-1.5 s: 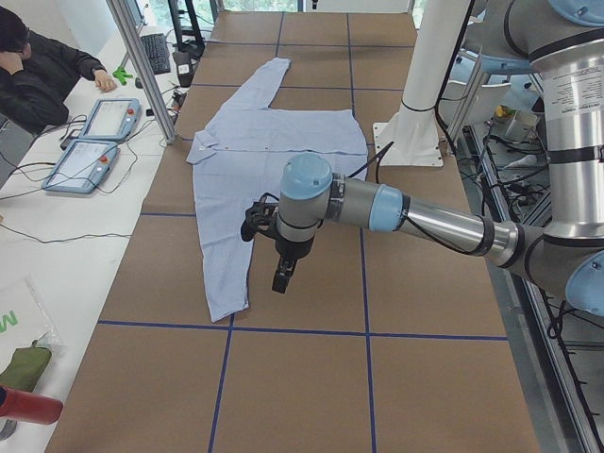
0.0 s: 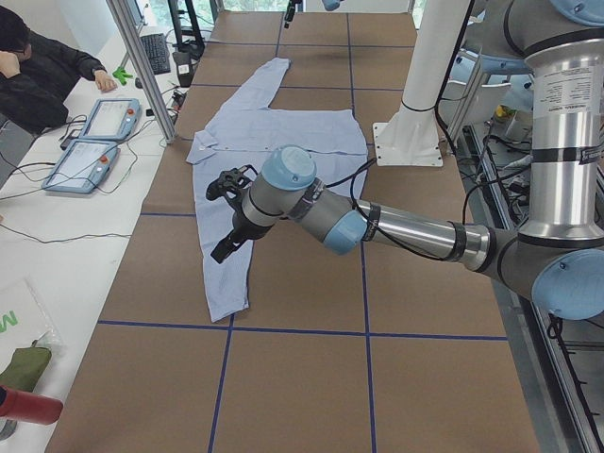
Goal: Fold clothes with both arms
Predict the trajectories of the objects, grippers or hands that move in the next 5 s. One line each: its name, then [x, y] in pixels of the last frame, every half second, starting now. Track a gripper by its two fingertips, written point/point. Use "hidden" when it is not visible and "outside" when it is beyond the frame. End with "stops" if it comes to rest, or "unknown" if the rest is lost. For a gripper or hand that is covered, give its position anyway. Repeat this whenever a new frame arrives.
robot's right gripper: [285, 36]/[285, 29] [279, 57]/[282, 52] [283, 60]/[286, 55] [286, 62]/[289, 57] [286, 64]/[289, 60] [287, 63]/[287, 63] [282, 63]/[282, 63] [259, 76]/[259, 76] [248, 103]/[248, 103] [243, 131]/[243, 131] [249, 148]/[249, 148]

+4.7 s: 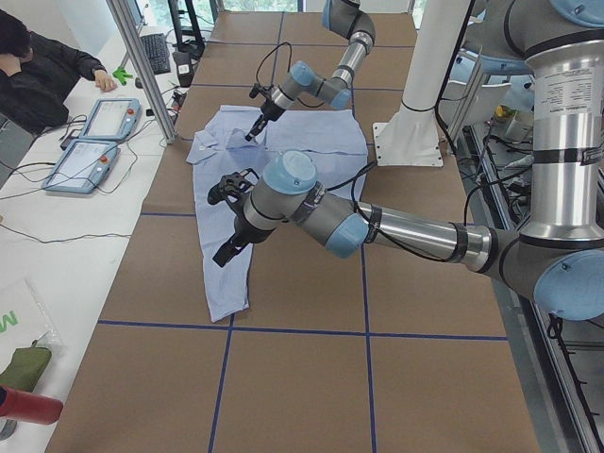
robot's left gripper: [221, 263]/[247, 240] [221, 263]/[247, 240] [221, 264]/[247, 242] [218, 266]/[244, 244] [213, 299]/[236, 274] [220, 307]/[233, 277] [225, 312]/[232, 284] [232, 314]/[236, 288] [238, 311]/[242, 286] [234, 312]/[237, 290] [232, 310]/[234, 294]
robot's right gripper: [247, 140]/[247, 140] [251, 152]/[251, 152] [250, 149]/[253, 139] [237, 116]/[240, 102] [244, 65]/[243, 54] [263, 29]/[259, 21] [273, 16]/[271, 9] stops

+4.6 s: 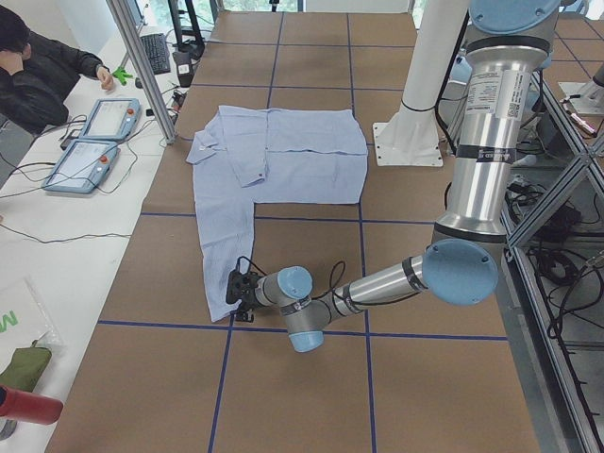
light blue long-sleeved shirt: [262, 177] [263, 176] [264, 173] [266, 170] [269, 165] [273, 160] [275, 157] stops
robot's left gripper: [233, 312]/[236, 291] [232, 308]/[234, 295] [231, 282]/[231, 282] [224, 233]/[224, 233] [218, 172]/[218, 172] [232, 130]/[232, 130] [250, 114]/[250, 114] [263, 109]/[263, 109] [268, 112]/[272, 101] [273, 122]/[283, 107] [283, 139]/[295, 123]
robot's right gripper: [275, 14]/[272, 7] [275, 14]/[272, 7] [275, 13]/[272, 6] [275, 13]/[272, 6] [275, 13]/[272, 6] [275, 13]/[272, 6] [275, 14]/[272, 6] [275, 14]/[272, 6] [273, 19]/[272, 13] [279, 41]/[280, 35] [304, 69]/[307, 63]

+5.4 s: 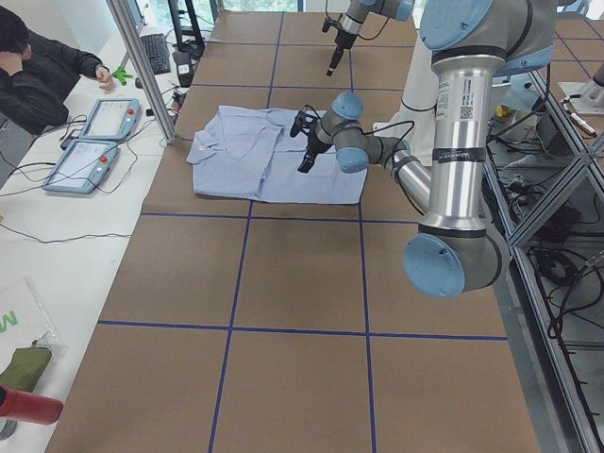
robot's left gripper: [299, 169]/[307, 149] [326, 194]/[328, 172] [347, 206]/[346, 185] [350, 203]/[348, 187] [349, 204]/[348, 192] [351, 204]/[350, 193] [352, 204]/[352, 194] [353, 204]/[352, 196] [353, 201]/[353, 200] [355, 196]/[355, 195] [355, 192]/[355, 192]
robot's right gripper: [328, 77]/[330, 70] [333, 80]/[336, 73] [333, 80]/[336, 73] [333, 80]/[336, 73] [333, 80]/[336, 73] [333, 80]/[335, 73] [332, 80]/[335, 73] [332, 80]/[335, 73] [334, 81]/[336, 74] [339, 89]/[341, 82] [345, 102]/[347, 95]

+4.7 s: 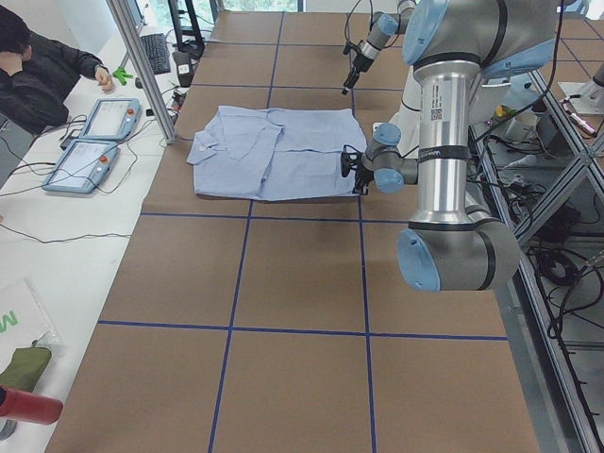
robot's left gripper: [355, 193]/[355, 193] [355, 192]/[355, 192] [355, 193]/[355, 192] [355, 192]/[355, 192] [355, 192]/[355, 192] [355, 192]/[355, 192] [355, 192]/[355, 192] [356, 187]/[356, 187] [366, 147]/[366, 147] [362, 131]/[362, 130] [318, 154]/[318, 153]
robot's right gripper: [343, 95]/[344, 88] [345, 107]/[346, 102] [345, 112]/[346, 109] [345, 111]/[345, 108] [345, 112]/[346, 108] [346, 114]/[347, 110] [346, 115]/[347, 112] [346, 110]/[346, 110] [354, 81]/[354, 81] [350, 62]/[350, 62] [317, 73]/[317, 73]

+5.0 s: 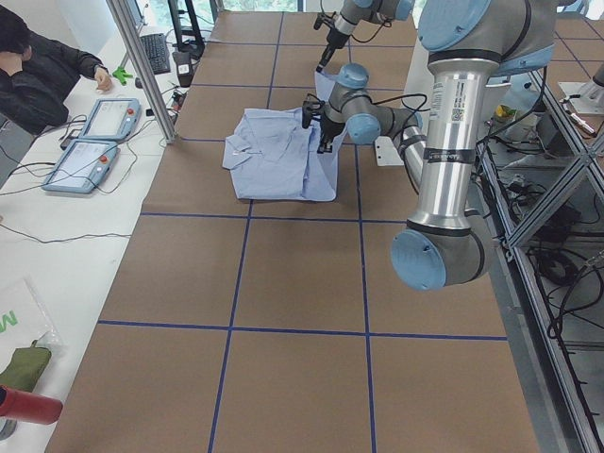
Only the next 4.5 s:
light blue long-sleeved shirt: [286, 150] [281, 151] [277, 152] stops
robot's left gripper: [318, 154]/[318, 153] [285, 160]/[285, 160] [269, 168]/[269, 167] [256, 182]/[256, 182] [251, 186]/[251, 185] [248, 183]/[252, 176] [261, 176]/[272, 158] [292, 188]/[299, 168] [307, 198]/[310, 180] [312, 200]/[314, 184]
robot's right gripper: [317, 73]/[317, 73] [283, 81]/[283, 81] [261, 98]/[261, 98] [255, 100]/[256, 100] [255, 100]/[255, 100] [251, 101]/[254, 95] [253, 96]/[256, 85] stops

